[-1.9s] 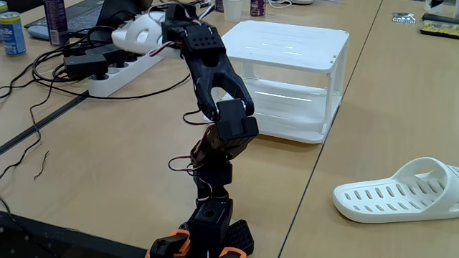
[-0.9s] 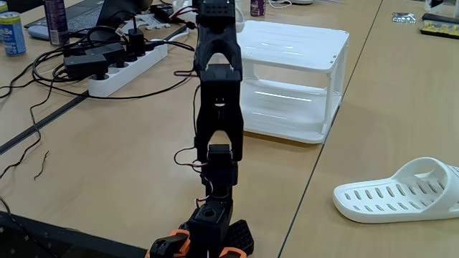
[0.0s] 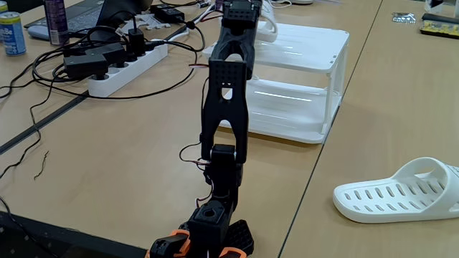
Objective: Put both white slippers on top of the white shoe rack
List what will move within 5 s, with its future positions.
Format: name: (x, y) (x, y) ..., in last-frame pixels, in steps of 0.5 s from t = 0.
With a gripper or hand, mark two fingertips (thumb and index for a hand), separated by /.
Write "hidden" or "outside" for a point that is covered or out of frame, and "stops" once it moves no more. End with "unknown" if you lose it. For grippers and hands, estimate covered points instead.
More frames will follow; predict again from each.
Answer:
white slipper with dog print: (250, 19) (256, 22) (257, 23) (246, 26) (243, 31) (243, 32) (237, 32) (233, 31) (234, 31) (232, 29) (231, 28)
gripper: outside/(257, 1) (266, 5)/(266, 6) (266, 4)/(266, 6) (251, 4)/(248, 17) (251, 8)/(246, 27) (257, 21)/(251, 39) (238, 20)/(234, 38) (221, 19)/(217, 38) (241, 19)/(237, 34) (234, 12)/(231, 23) (232, 11)/(229, 23)

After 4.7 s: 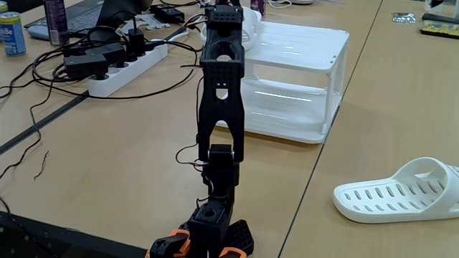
white slipper with dog print: (231, 28) (231, 29) (231, 30) (234, 28) (239, 26) (244, 23) (234, 20) (246, 21) (255, 24) (253, 33) (252, 33)
gripper: (233, 9)/(231, 21) (231, 14)/(228, 25) (229, 20)/(227, 31) (229, 19)/(229, 22) (241, 17)/(241, 19) (252, 12)/(251, 14) (239, 4)/(239, 5) outside (262, 11)/(261, 13) (261, 19)/(258, 30) (245, 18)/(241, 32)

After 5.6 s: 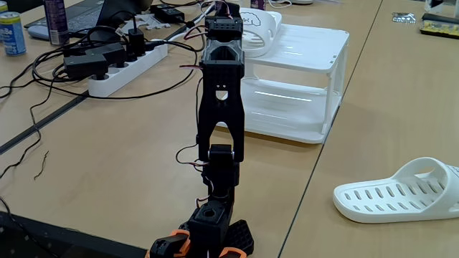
white slipper with dog print: (407, 194) (407, 194) (407, 194) (407, 194) (407, 194) (407, 194) (408, 192) (409, 188) (411, 183) stops
human hand: outside outside outside outside outside outside outside outside outside (4, 20)/(1, 36) (4, 36)/(10, 51)
gripper: (233, 16)/(230, 30) (241, 15)/(238, 29) (273, 10)/(269, 25) (409, 95)/(399, 109) (418, 158)/(405, 169) (419, 205)/(404, 213) (423, 215)/(408, 222) (383, 165)/(371, 175) (392, 112)/(386, 121) (457, 119)/(450, 127) outside

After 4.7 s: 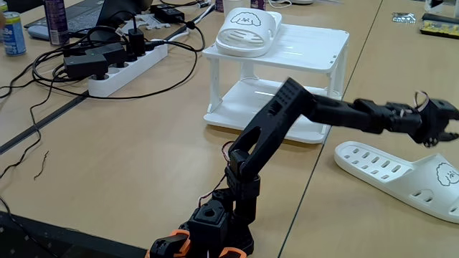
white slipper with dog print: (412, 181) (410, 181) (384, 188) (348, 192) (334, 193) (329, 192) (319, 188) (317, 185) (320, 185) (321, 187) (323, 189)
human hand: (4, 20)/(1, 36) (5, 46)/(15, 61) outside outside outside outside outside outside outside outside outside
gripper: outside outside (444, 169)/(435, 175) (402, 173)/(393, 179) (407, 201)/(397, 206) (402, 224)/(391, 227) (367, 206)/(357, 211) (361, 198)/(352, 204) (375, 201)/(366, 206) (382, 218)/(372, 222) (363, 206)/(353, 210)

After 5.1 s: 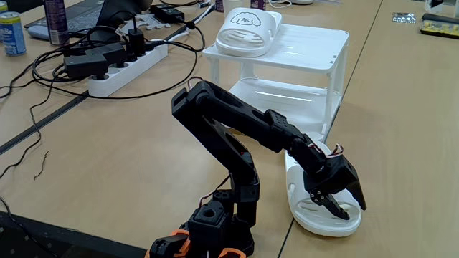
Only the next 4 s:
white slipper with dog print: (323, 188) (329, 162) (328, 150) (316, 131) (318, 133) (344, 147) (346, 199) stops
gripper: (362, 204)/(352, 209) (370, 156)/(363, 163) (361, 119)/(355, 128) (319, 94)/(315, 103) (318, 99)/(316, 102) (376, 108)/(375, 109) (388, 94)/(387, 95) (314, 95)/(314, 96) (275, 144)/(275, 144)

